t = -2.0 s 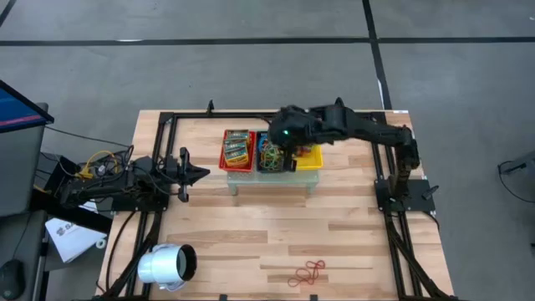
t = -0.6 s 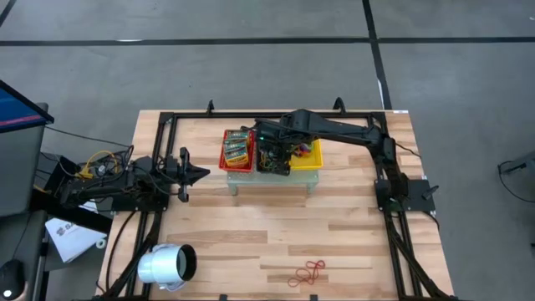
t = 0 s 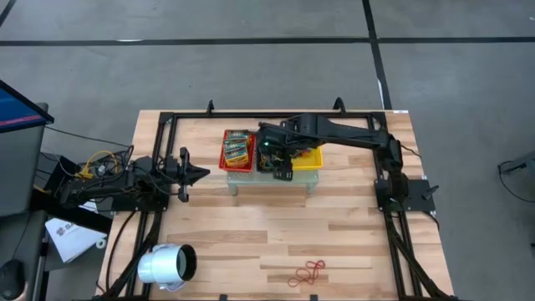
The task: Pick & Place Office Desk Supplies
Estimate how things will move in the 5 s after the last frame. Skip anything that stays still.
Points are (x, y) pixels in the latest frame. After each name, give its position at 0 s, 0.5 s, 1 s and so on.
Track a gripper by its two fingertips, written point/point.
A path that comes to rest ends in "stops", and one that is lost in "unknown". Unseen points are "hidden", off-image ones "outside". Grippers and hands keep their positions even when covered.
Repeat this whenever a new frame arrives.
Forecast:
robot's right gripper: (277, 162)/(279, 148) (289, 202)/(292, 187) (322, 270)/(321, 254) (319, 278)/(316, 263) (317, 280)/(314, 266) (316, 276)/(314, 271) (315, 275)/(315, 275) (314, 268)/(314, 266) (317, 290)/(319, 276) (319, 281)/(320, 275) (318, 281)/(318, 281)

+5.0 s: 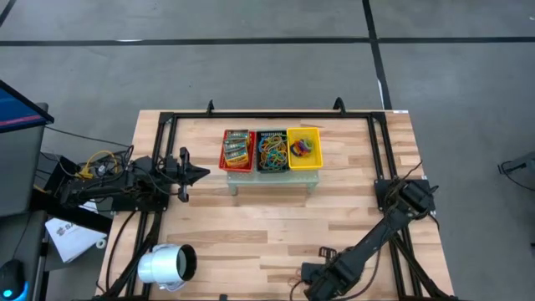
red rubber band: hidden (299, 261) (267, 205) (268, 165) (268, 150) (267, 150) (266, 152) (267, 154) stops
robot's right gripper: (318, 281)/(318, 281) (301, 257)/(301, 257) (273, 190)/(273, 190) (273, 135)/(273, 135) (274, 133)/(274, 132) (277, 145)/(280, 138) (275, 172)/(279, 157) (278, 152)/(285, 137) (281, 187)/(283, 170) (282, 177)/(284, 167) (283, 175)/(283, 174)

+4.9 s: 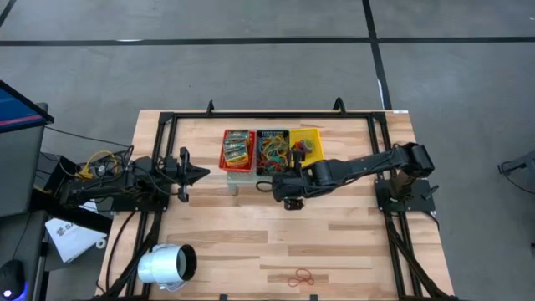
red rubber band: (301, 278) (301, 278) (301, 278) (301, 278) (301, 278) (301, 278) (301, 278) (301, 278) (301, 278) (293, 263) (280, 238)
robot's right gripper: (283, 176)/(283, 175) (280, 169)/(280, 168) (276, 127)/(276, 127) (272, 138)/(272, 138) (272, 154)/(275, 147) (269, 175)/(274, 160) (290, 263)/(294, 248) (303, 291)/(303, 276) (306, 284)/(306, 277) (307, 279)/(307, 279) (284, 241)/(284, 241)

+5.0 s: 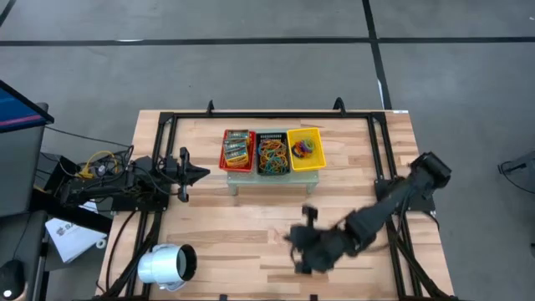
red rubber band: (280, 238) (267, 156) (268, 154) stops
robot's right gripper: (284, 241)/(284, 241) (270, 153)/(270, 153) (273, 134)/(273, 134) (272, 136)/(276, 131) (274, 153)/(282, 143) (279, 155)/(288, 145) (276, 159)/(285, 147) (330, 164)/(333, 155) (355, 181)/(355, 181) (358, 165)/(358, 165) (343, 177)/(343, 177)

